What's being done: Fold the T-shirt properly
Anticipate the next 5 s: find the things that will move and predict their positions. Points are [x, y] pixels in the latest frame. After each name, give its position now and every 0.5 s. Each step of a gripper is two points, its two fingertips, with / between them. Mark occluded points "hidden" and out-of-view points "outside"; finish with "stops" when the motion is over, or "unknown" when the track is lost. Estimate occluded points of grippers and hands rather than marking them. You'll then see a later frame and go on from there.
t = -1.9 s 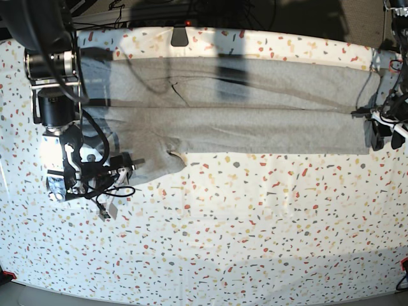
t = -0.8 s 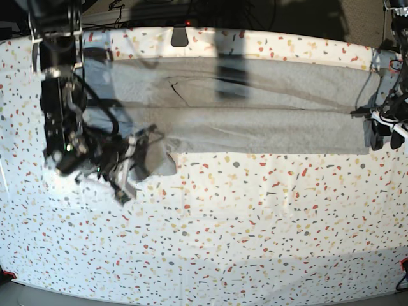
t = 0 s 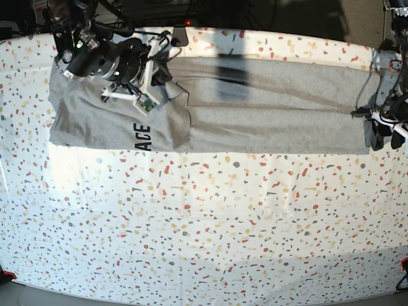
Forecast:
grey printed T-shirt: [211, 105] [211, 105] [211, 105] [211, 105] [213, 105] [220, 106] [228, 107] [225, 108] [217, 108] stops
robot's left gripper: [389, 146]/[373, 146] [389, 146]/[373, 146] [394, 132]/[379, 132] [372, 117]/[361, 119] [360, 119]/[358, 119] [406, 122]/[404, 122] [367, 128]/[364, 128] [285, 129]/[283, 128] [244, 132]/[229, 126] [275, 140]/[259, 132] [279, 110]/[263, 101]
robot's right gripper: [174, 84]/[173, 85] [199, 70]/[186, 88] [153, 122]/[136, 136] [125, 132]/[108, 144] [125, 132]/[108, 143] [131, 132]/[113, 144] stops

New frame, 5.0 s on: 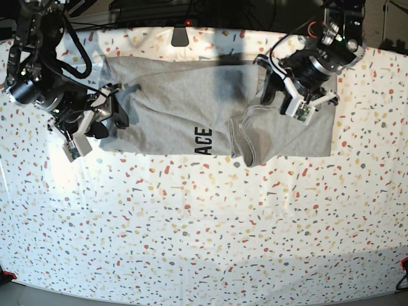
grey printed T-shirt: [217, 108] [217, 108] [217, 108] [217, 108] [217, 108] [217, 108] [217, 108] [218, 108] [220, 107] [211, 107] [208, 107]
robot's left gripper: [279, 110]/[263, 101] [215, 79]/[203, 66] [282, 110]/[266, 101] [287, 96]/[271, 89] [249, 89]/[236, 80] [266, 111]/[254, 101] [345, 134]/[330, 130] [347, 134]/[332, 130] [347, 134]/[332, 129] [348, 130]/[333, 125] [349, 129]/[334, 124]
robot's right gripper: [130, 130]/[113, 142] [130, 130]/[113, 142] [130, 128]/[113, 140] [130, 128]/[113, 139] [130, 128]/[113, 139] [126, 124]/[109, 136] [108, 115]/[93, 124] [114, 110]/[101, 116] [142, 105]/[130, 111] [133, 116]/[132, 116] [112, 122]/[110, 123]

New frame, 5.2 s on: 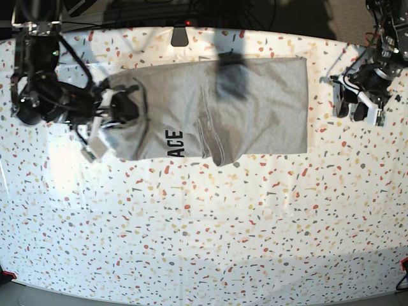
grey printed T-shirt: [210, 108] [238, 109] [255, 109] [265, 109] [268, 107] [269, 104] [270, 104] [269, 105] [266, 113] [264, 123] [266, 126]
robot's left gripper: [351, 117]/[336, 113] [332, 104]/[319, 100] [311, 102]/[298, 97] [310, 102]/[296, 97] [326, 104]/[312, 98] [363, 115]/[349, 109] [329, 93]/[327, 93] [306, 76]/[306, 76] [311, 91]/[311, 91] [311, 138]/[310, 138] [279, 163]/[279, 163]
robot's right gripper: [139, 123]/[138, 124] [215, 125]/[214, 127] [296, 123]/[295, 125] [312, 111]/[310, 113] [337, 103]/[328, 119] [325, 129]/[315, 145] [262, 168]/[261, 169] [245, 169]/[244, 169] [235, 162]/[235, 162] [225, 135]/[224, 136] [241, 101]/[240, 102]

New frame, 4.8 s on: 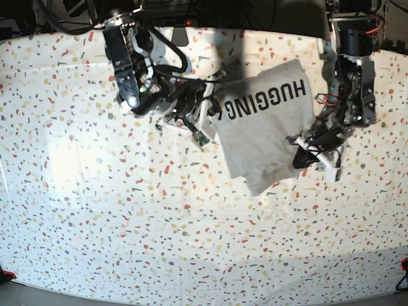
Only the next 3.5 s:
robot's left gripper: [291, 155]/[290, 155] [282, 176]/[282, 176] [319, 165]/[319, 165] [355, 94]/[355, 94] [349, 18]/[349, 18] outside outside outside
robot's right gripper: [232, 110]/[231, 111] [235, 115]/[235, 115] [154, 141]/[153, 142] [100, 82]/[99, 82] [95, 16]/[94, 17] outside outside [111, 0]/[111, 0]

